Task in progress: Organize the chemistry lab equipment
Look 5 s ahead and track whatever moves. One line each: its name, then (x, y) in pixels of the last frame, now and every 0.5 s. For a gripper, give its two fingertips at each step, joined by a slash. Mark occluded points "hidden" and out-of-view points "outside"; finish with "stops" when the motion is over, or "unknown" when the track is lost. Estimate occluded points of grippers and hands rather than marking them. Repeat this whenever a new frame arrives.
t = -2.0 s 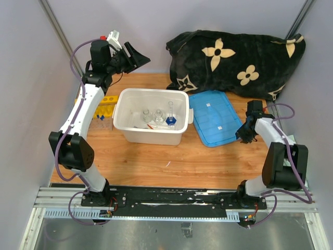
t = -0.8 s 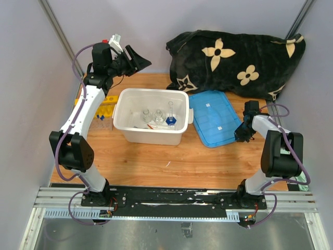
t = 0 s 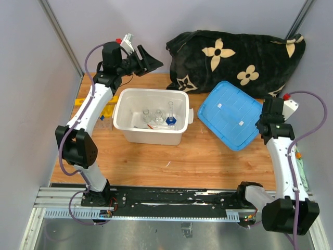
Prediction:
blue plastic lid: (232, 116) (243, 84) (224, 82) (219, 85) (218, 86) (219, 86) (219, 88) (217, 88) (215, 87) stops
robot's left gripper: (156, 68)/(162, 64) (169, 68)/(173, 63) (176, 69)/(176, 61) (177, 72)/(175, 66) (175, 74)/(172, 71) (169, 73)/(167, 70) (169, 73)/(166, 71) (173, 78)/(170, 78) (174, 83)/(173, 83) stops
robot's right gripper: (266, 126)/(267, 126) (281, 102)/(282, 102) (275, 86)/(276, 86) (271, 85)/(271, 86) (269, 85)/(269, 85) (271, 86)/(272, 86) (270, 87)/(270, 87) (266, 87)/(267, 87) (264, 86)/(264, 86) stops

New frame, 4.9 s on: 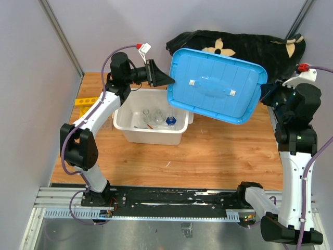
blue plastic lid: (215, 85) (213, 85) (204, 79) (194, 67) (181, 65) (171, 65) (174, 72) (173, 72) (171, 79) (169, 93) (168, 103)
robot's left gripper: (173, 81)/(175, 81) (173, 77)/(173, 77) (169, 75)/(170, 75) (159, 55)/(161, 56) (143, 60)/(145, 62) (137, 60)/(139, 61) (137, 67)/(139, 69) (136, 67)/(137, 69) (135, 73)/(137, 75) (137, 83)/(139, 85) (133, 96)/(134, 98)
robot's right gripper: (263, 85)/(263, 85) (262, 84)/(262, 84) (256, 82)/(263, 84) (247, 82)/(256, 85) (236, 73)/(243, 77) (222, 60)/(222, 66) (226, 49)/(219, 56) (221, 62)/(215, 69) (218, 73)/(212, 80) (216, 79)/(215, 84) (222, 97)/(231, 98)

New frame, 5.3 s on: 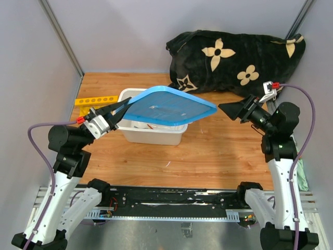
blue plastic lid: (167, 106) (167, 108) (168, 109) (168, 110) (166, 109) (168, 105) (174, 100) (178, 95) (173, 91) (176, 90) (179, 90)
robot's left gripper: (133, 98)/(134, 100) (132, 101)/(134, 103) (134, 105)/(135, 107) (135, 106)/(136, 108) (135, 106)/(136, 108) (136, 107)/(137, 109) (129, 93)/(144, 112) (122, 105)/(137, 118) (117, 108)/(128, 109) (117, 106)/(127, 104) (127, 108)/(137, 106)
robot's right gripper: (220, 105)/(226, 105) (221, 110)/(217, 118) (228, 100)/(218, 114) (202, 101)/(195, 117) (196, 96)/(191, 112) (199, 97)/(199, 97) (201, 97)/(201, 98) (197, 97)/(197, 97) (184, 102)/(185, 102) (177, 107)/(177, 107) (189, 104)/(189, 104)

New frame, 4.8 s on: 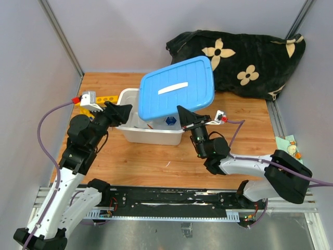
blue plastic lid: (177, 89) (182, 91) (186, 94) (186, 92) (183, 90) (180, 89) (172, 96) (162, 101) (156, 98) stops
robot's left gripper: (121, 106)/(131, 104) (133, 105)/(139, 101) (136, 96)/(136, 91) (139, 102)/(139, 99) (143, 103)/(143, 99) (143, 100)/(143, 98) (133, 101)/(132, 100) (127, 100)/(127, 99) (123, 97)/(123, 95) (123, 101)/(123, 99) (123, 100)/(123, 99)
robot's right gripper: (179, 106)/(179, 106) (202, 105)/(202, 105) (195, 114)/(196, 114) (188, 111)/(189, 111) (188, 110)/(188, 110) (188, 110)/(189, 110) (192, 117)/(196, 115) (203, 121)/(207, 120) (203, 123)/(208, 122) (195, 111)/(208, 112) (200, 88)/(213, 90)

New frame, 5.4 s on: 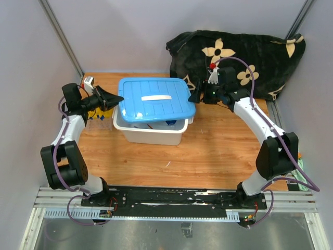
blue plastic lid: (156, 100) (155, 103) (154, 105) (153, 108) (152, 110) (152, 113) (152, 117) (150, 116) (147, 113) (145, 111) (144, 110)
robot's left gripper: (123, 100)/(123, 98) (123, 101)/(123, 100) (119, 104)/(122, 94) (111, 100)/(118, 90) (112, 101)/(122, 93) (112, 104)/(123, 96) (105, 105)/(118, 97) (106, 110)/(120, 103) (104, 112)/(118, 106) (105, 117)/(119, 110) (104, 113)/(119, 107)
robot's right gripper: (189, 100)/(200, 100) (186, 103)/(192, 102) (187, 102)/(190, 102) (186, 105)/(189, 104) (186, 105)/(189, 104) (185, 106)/(188, 105) (185, 106)/(188, 105) (188, 104)/(191, 103) (186, 103)/(190, 103) (184, 106)/(185, 106) (186, 109)/(186, 109)

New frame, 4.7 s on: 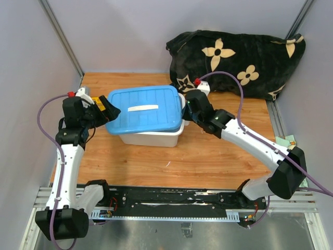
robot's left gripper: (104, 117)/(119, 110) (104, 109)/(119, 102) (110, 102)/(124, 96) (113, 93)/(128, 88) (111, 96)/(126, 91) (107, 96)/(113, 94) (106, 110)/(106, 110) (104, 114)/(104, 114) (107, 115)/(107, 115) stops
robot's right gripper: (183, 110)/(183, 110) (187, 104)/(188, 104) (193, 105)/(193, 105) (193, 107)/(193, 107) (190, 100)/(190, 100) (189, 103)/(189, 103) (189, 107)/(189, 107) (188, 107)/(188, 107) (177, 108)/(177, 108) stops

